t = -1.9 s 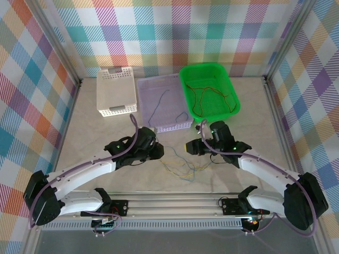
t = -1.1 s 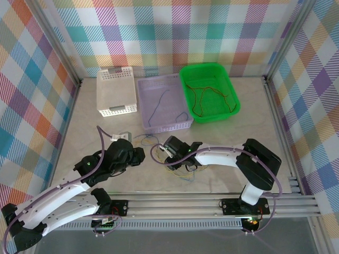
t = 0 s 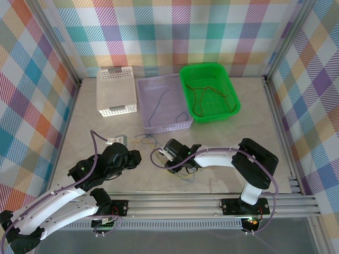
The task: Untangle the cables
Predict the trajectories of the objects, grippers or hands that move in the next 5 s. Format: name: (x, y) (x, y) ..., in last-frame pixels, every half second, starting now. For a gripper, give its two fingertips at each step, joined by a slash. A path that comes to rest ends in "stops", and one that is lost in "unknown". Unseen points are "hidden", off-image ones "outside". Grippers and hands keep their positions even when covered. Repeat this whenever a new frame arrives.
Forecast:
blue cable: (156, 148) (158, 150) (160, 152) (164, 151) (161, 150) (162, 150) (163, 149) (163, 149) (162, 149) (163, 152) (165, 155)
blue cable: (187, 169) (184, 165) (180, 162) (179, 158) (174, 158) (177, 158) (179, 159) (178, 161) (177, 159) (180, 158) (182, 157)
yellow cable: (178, 168) (178, 162) (179, 156) (183, 150) (179, 151) (182, 151) (183, 151) (181, 152) (181, 152) (182, 150) (183, 148)
yellow cable: (157, 153) (153, 146) (150, 138) (155, 134) (153, 134) (154, 136) (154, 136) (155, 135) (151, 137) (146, 142) (141, 147)
robot's left gripper: (132, 156)/(138, 154) (133, 158)/(140, 156) (148, 159)/(153, 157) (156, 153)/(163, 151) (164, 149)/(170, 148) (164, 151)/(170, 151) (168, 151)/(174, 151) (168, 149)/(174, 149) (169, 146)/(174, 146) (172, 145)/(176, 145) (173, 144)/(174, 144)
robot's right gripper: (169, 167)/(174, 160) (170, 159)/(170, 159) (165, 136)/(165, 136) (167, 127)/(167, 127) (164, 129)/(165, 129) (166, 130)/(166, 130) (165, 130)/(165, 130) (164, 132)/(164, 132) (163, 136)/(163, 136) (161, 138)/(161, 138) (161, 139)/(161, 139)

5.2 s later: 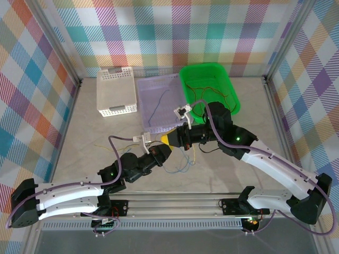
blue cable: (165, 157) (152, 152) (138, 148) (120, 150) (115, 146) (139, 118) (158, 105) (164, 106) (168, 107) (176, 104) (168, 116)
blue cable: (183, 157) (179, 156) (174, 156) (183, 155) (212, 152) (212, 153) stops
yellow cable: (183, 148) (188, 141) (193, 134) (208, 129) (226, 130) (219, 132) (215, 135) (215, 139) (215, 141) stops
yellow cable: (139, 149) (148, 148) (158, 147) (184, 144) (216, 144) (209, 149) stops
robot's left gripper: (172, 144)/(173, 144) (166, 146)/(166, 146) (149, 152)/(149, 152) (110, 150)/(110, 150) (106, 142)/(106, 142) (135, 98)/(135, 98) (154, 74)/(154, 74) (165, 89)/(165, 89) (171, 93)/(171, 93) (180, 75)/(180, 75) (172, 100)/(172, 100)
robot's right gripper: (162, 139)/(162, 139) (168, 131)/(168, 131) (204, 119)/(204, 119) (222, 110)/(223, 110) (227, 108)/(227, 108) (222, 113)/(222, 113) (220, 118)/(220, 118) (217, 123)/(217, 123) (216, 125)/(216, 125) (215, 127)/(215, 127) (216, 129)/(216, 129)

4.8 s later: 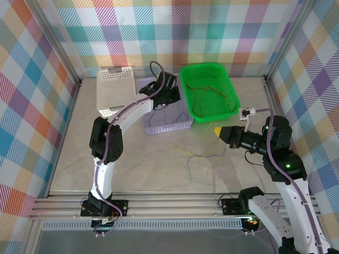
blue cable: (168, 115) (166, 116) (160, 115) stops
yellow cable: (214, 143) (214, 141) (209, 132) (206, 131) (201, 135) (199, 133) (163, 114) (124, 91) (118, 79) (120, 84) (119, 83)
robot's left gripper: (175, 96)/(175, 96) (163, 106)/(175, 101) (162, 106)/(177, 100) (188, 118)/(196, 119) (199, 127)/(204, 131) (199, 128)/(199, 128) (161, 104)/(161, 104) (118, 67)/(118, 67) (109, 54)/(109, 54) (112, 54)/(112, 54) (102, 59)/(102, 59)
robot's right gripper: (216, 129)/(216, 129) (216, 126)/(216, 126) (216, 115)/(216, 115) (210, 115)/(210, 115) (207, 117)/(207, 117) (203, 123)/(203, 123) (205, 125)/(208, 125) (205, 130)/(214, 129) (206, 137)/(215, 135) (207, 144)/(216, 142) (207, 151)/(216, 149)

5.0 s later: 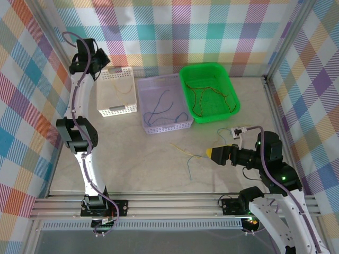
yellow cable: (119, 84) (112, 81) (112, 81) (111, 74) (111, 76) (112, 85) (114, 87) (116, 88) stops
robot's left gripper: (102, 59)/(102, 59) (104, 55)/(104, 55) (107, 55)/(107, 55) (101, 49)/(101, 49) (102, 57)/(102, 57) (114, 72)/(114, 72) (116, 84)/(119, 81) (112, 90)/(122, 83) (108, 84)/(123, 74) (121, 110)/(140, 102) (130, 136)/(150, 131)
robot's right gripper: (207, 150)/(216, 148) (203, 155)/(213, 154) (203, 154)/(212, 153) (202, 153)/(211, 153) (201, 153)/(211, 153) (201, 152)/(211, 153) (202, 153)/(212, 153) (203, 154)/(214, 156) (207, 147)/(223, 153) (216, 143)/(232, 152) (217, 148)/(227, 154)

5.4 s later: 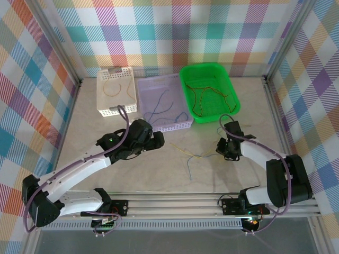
blue cable: (209, 153) (204, 152) (199, 148) (185, 127) (170, 107) (161, 104) stops
robot's left gripper: (140, 142)/(160, 138) (160, 144)/(178, 141) (182, 141)/(198, 138) (166, 148)/(181, 146) (133, 158)/(146, 153) (127, 164)/(141, 159) (127, 165)/(141, 159) (136, 161)/(151, 156) (167, 145)/(184, 145) (192, 142)/(207, 146) (195, 145)/(206, 150)
robot's right gripper: (219, 150)/(222, 152) (216, 144)/(216, 144) (209, 134)/(209, 134) (208, 109)/(208, 109) (180, 87)/(180, 87) (166, 84)/(166, 84) (163, 97)/(168, 99) (176, 81)/(187, 83) (209, 111)/(227, 112) (239, 128)/(261, 130) (246, 136)/(268, 137)

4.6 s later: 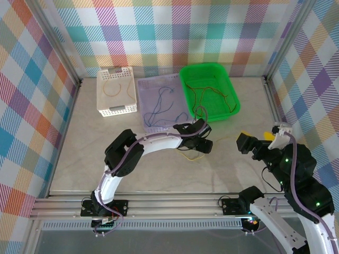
yellow cable: (208, 149) (209, 150) (210, 151) (210, 150) (208, 145) (206, 140) (197, 132) (162, 108) (127, 84) (111, 75) (108, 78)
robot's left gripper: (194, 143)/(208, 148) (196, 146)/(207, 150) (200, 148)/(213, 154) (207, 148)/(219, 153) (208, 151)/(216, 154) (213, 151)/(213, 151) (207, 118)/(207, 118) (137, 69)/(137, 69) (115, 54)/(115, 54) (119, 63)/(119, 63) (119, 87)/(119, 87)
robot's right gripper: (241, 131)/(263, 132) (247, 137)/(269, 138) (248, 140)/(270, 140) (248, 143)/(270, 144) (249, 145)/(270, 145) (250, 145)/(272, 146) (250, 146)/(272, 146) (239, 143)/(258, 143) (225, 142)/(242, 141) (216, 141)/(233, 141) (211, 141)/(226, 140)

